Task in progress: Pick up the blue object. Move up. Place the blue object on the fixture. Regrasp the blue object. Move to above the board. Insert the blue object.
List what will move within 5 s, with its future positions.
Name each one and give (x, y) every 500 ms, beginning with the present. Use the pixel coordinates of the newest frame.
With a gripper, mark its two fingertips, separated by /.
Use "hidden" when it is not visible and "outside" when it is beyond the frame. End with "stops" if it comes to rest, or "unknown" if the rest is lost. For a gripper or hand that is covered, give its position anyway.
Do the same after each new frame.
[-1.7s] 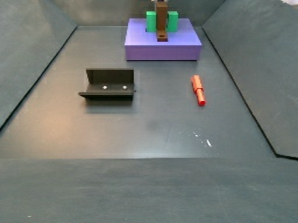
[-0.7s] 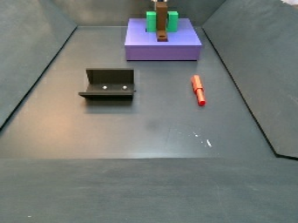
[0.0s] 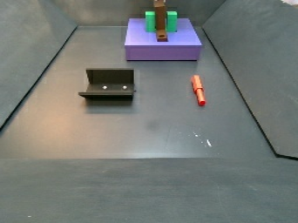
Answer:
blue peg: hidden (160, 11) hidden hidden hidden hidden hidden hidden hidden hidden (158, 4)
gripper: (153, 1)/(164, 1) (154, 9)/(164, 8) (153, 9)/(163, 9) (153, 8)/(163, 8) (153, 9)/(163, 8) (154, 7)/(164, 5) (154, 6)/(163, 5) outside outside outside outside

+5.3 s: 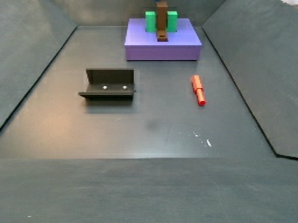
blue peg: (158, 3) (157, 3) (158, 3) (160, 5) (161, 6) (161, 8) (161, 9) (161, 10) (161, 10) hidden hidden
gripper: outside outside outside outside outside (156, 0)/outside (154, 2)/(164, 1) (154, 6)/(164, 6) (154, 10)/(164, 9) stops

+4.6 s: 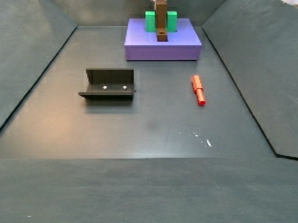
gripper: (153, 9)/(163, 8) (153, 9)/(163, 9) (153, 9)/(163, 9) (153, 1)/outside (153, 10)/(163, 9) (153, 10)/(163, 9) (152, 0)/outside (153, 0)/outside (154, 10)/(164, 8) (156, 10)/(165, 8) (154, 1)/outside

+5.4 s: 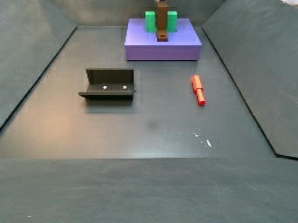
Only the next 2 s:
gripper: (155, 1)/outside (152, 2)/outside (152, 4)/(161, 1) (152, 11)/(161, 8) (153, 13)/(162, 10)

